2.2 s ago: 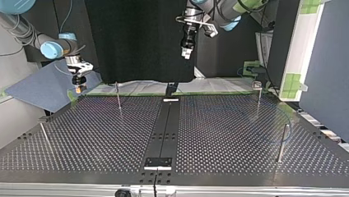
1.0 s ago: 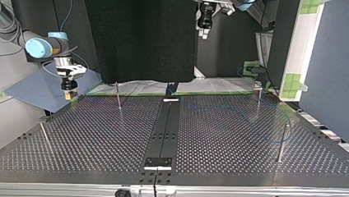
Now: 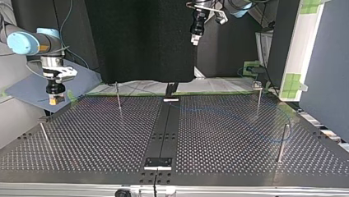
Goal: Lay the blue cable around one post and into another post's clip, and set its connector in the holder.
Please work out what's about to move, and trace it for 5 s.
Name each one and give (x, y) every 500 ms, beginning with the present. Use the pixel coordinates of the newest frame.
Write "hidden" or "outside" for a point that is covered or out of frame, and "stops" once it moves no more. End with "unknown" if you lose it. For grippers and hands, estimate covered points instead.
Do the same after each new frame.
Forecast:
blue cable: (197, 108) (190, 100) (189, 98) (188, 98) (188, 99) stops
robot's right gripper: (57, 100) (37, 109) (35, 106) (36, 109) (39, 111) (42, 114) (45, 114) (46, 114) (44, 115) stops

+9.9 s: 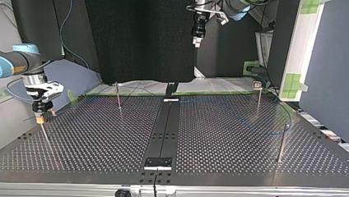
robot's right gripper: (45, 117) (45, 117) (46, 118) (47, 118) (47, 118) (47, 118) (48, 118) (49, 118) (52, 118) (54, 118) (57, 116)

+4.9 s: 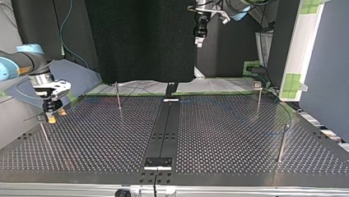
robot's left gripper: (198, 45) (198, 44) (199, 44) (199, 44) (199, 44) (197, 46) (194, 52) (203, 56) (209, 57) (205, 57) (204, 56)
robot's right gripper: (57, 116) (58, 113) (58, 112) (62, 109) (78, 104) (93, 100) (104, 96) (132, 77) (130, 69) (132, 69) (145, 63)

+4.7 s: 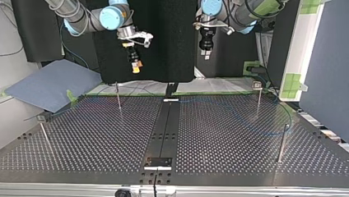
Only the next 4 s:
robot's right gripper: (137, 67) (149, 61) stops

